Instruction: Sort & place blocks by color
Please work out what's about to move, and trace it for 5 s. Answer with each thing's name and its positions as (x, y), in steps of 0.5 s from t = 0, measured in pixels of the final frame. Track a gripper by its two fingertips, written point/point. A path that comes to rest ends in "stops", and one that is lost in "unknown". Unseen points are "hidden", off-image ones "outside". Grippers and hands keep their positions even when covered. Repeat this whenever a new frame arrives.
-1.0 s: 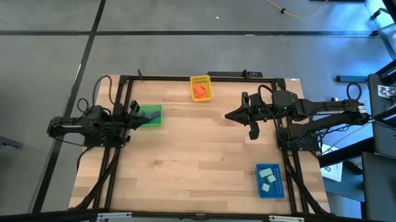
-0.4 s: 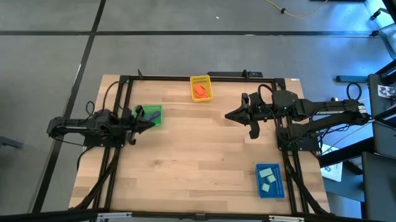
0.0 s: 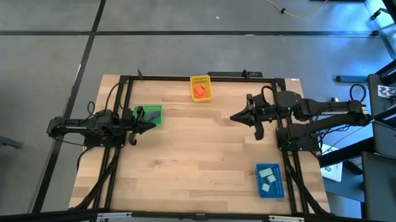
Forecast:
robot's right gripper: (229, 118)/(229, 118) (251, 128)/(251, 128) (254, 129)/(254, 129) (249, 133)/(249, 133) (248, 128)/(248, 127) stops

